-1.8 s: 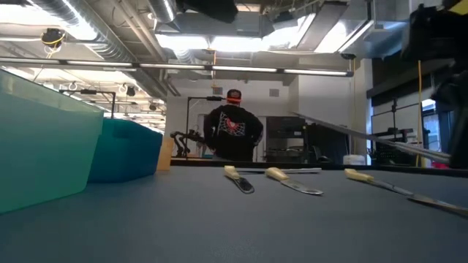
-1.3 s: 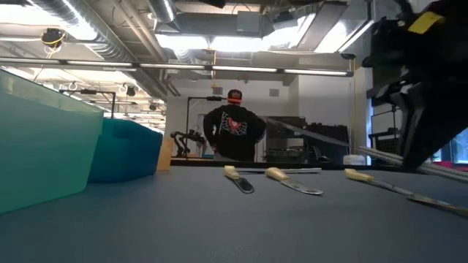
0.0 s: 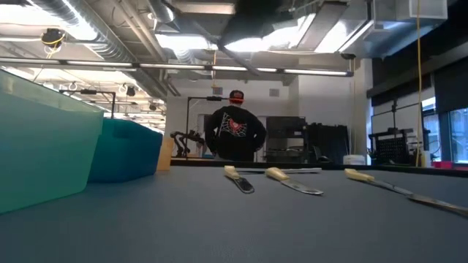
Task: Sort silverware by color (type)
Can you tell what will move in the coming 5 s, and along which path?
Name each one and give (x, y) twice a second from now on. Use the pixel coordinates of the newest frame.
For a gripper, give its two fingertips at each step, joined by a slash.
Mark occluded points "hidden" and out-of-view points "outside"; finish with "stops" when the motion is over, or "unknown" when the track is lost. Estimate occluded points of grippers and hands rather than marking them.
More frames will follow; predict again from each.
metal chopsticks: (211, 39) (163, 75) (114, 70) (82, 67) (75, 70) (73, 72) hidden hidden hidden hidden hidden
robot's right gripper: (223, 49)/(223, 49) (164, 74)/(164, 74) (129, 85)/(129, 85) (102, 76)/(102, 76) (107, 103)/(107, 103) (106, 103)/(108, 104) (105, 102)/(109, 103) (143, 66)/(143, 70) (223, 19)/(218, 26) (289, 29)/(286, 35) (329, 51)/(326, 57)

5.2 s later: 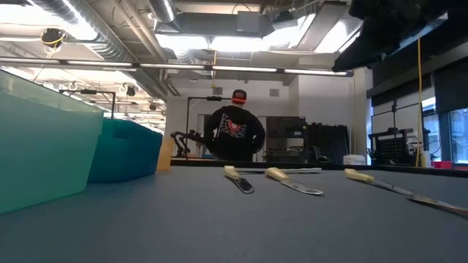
robot's left gripper: outside outside outside outside (262, 35)/(271, 26) (230, 75)/(242, 66) (226, 115)/(240, 107) (222, 154)/(236, 149) (226, 157)/(240, 152) (229, 155)/(243, 151) (226, 167)/(241, 163)
robot's right gripper: (334, 64)/(332, 69) (336, 74)/(335, 79) stops

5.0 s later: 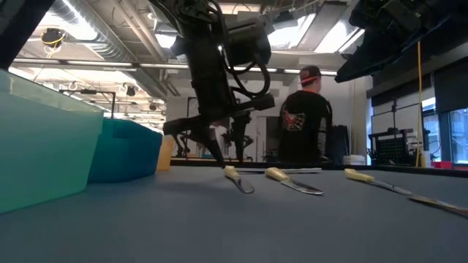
cream-handled butter knife: (238, 180) (238, 180) (238, 180) (238, 180) (238, 180) (229, 179) (214, 179) (211, 175) (223, 178) stops
robot's left gripper: (226, 167)/(241, 163) (225, 167)/(240, 164) (225, 167)/(240, 163) (224, 179)/(240, 176) (224, 180)/(239, 177) (220, 181)/(234, 179) (222, 180)/(229, 179) (237, 170)/(243, 169) (275, 121)/(275, 121) (255, 131)/(259, 130) (245, 133)/(261, 130)

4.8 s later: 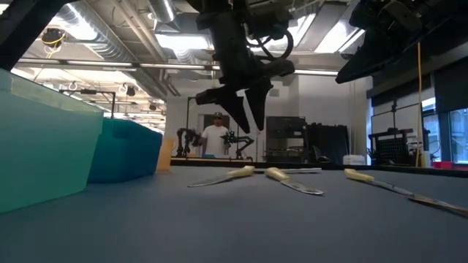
cream-handled butter knife: (223, 178) (223, 178) (223, 178) (223, 178) (222, 178) (222, 178) (217, 177) (213, 172) (219, 153) (212, 123) (205, 93)
robot's left gripper: (249, 133)/(261, 129) (240, 147)/(261, 144) (239, 167)/(260, 167) (235, 176)/(254, 178) (237, 177)/(251, 178) (237, 177)/(250, 179) (240, 178)/(247, 179) (242, 175)/(249, 176) (253, 153)/(260, 153) (246, 128)/(253, 128) (212, 99)/(217, 99)

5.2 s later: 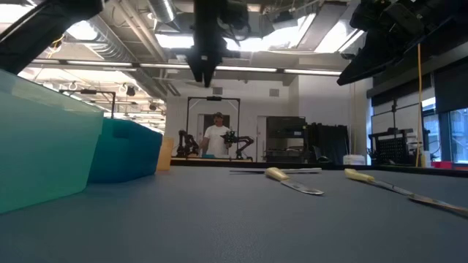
cream-handled butter knife: (203, 80) (179, 93) (161, 102) hidden hidden hidden hidden hidden hidden hidden hidden
robot's left gripper: (201, 88)/(206, 88) (188, 81)/(192, 82) (161, 111)/(165, 113) (150, 139)/(155, 141) (153, 144)/(158, 145) (151, 144)/(161, 145) (157, 126)/(166, 126) (174, 71)/(182, 67) (181, 43)/(190, 36) (172, 46)/(180, 35) (169, 58)/(176, 46)
robot's right gripper: (340, 79)/(338, 83) (340, 79)/(338, 83) (342, 78)/(340, 83) (341, 77)/(339, 82) (341, 77)/(339, 82) (342, 77)/(339, 82) (342, 78)/(338, 82) (342, 78)/(338, 82) (342, 78)/(338, 82) (341, 78)/(338, 82) (335, 61)/(331, 68)

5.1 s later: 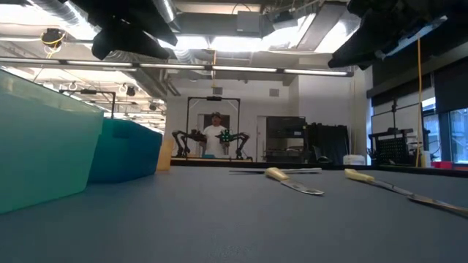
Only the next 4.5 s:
cream-handled butter knife: (376, 182) (376, 182) (376, 182) (376, 182) (376, 182) (376, 182) (376, 182) (375, 182) (377, 182) (361, 180)
robot's right gripper: (333, 58)/(329, 65) (338, 52)/(332, 61) (349, 26)/(338, 36) (347, 44)/(335, 50) (350, 109)/(337, 108) (365, 149)/(348, 145) (362, 165)/(345, 161) (358, 172)/(342, 168) (369, 183)/(352, 180) (363, 182)/(356, 181)

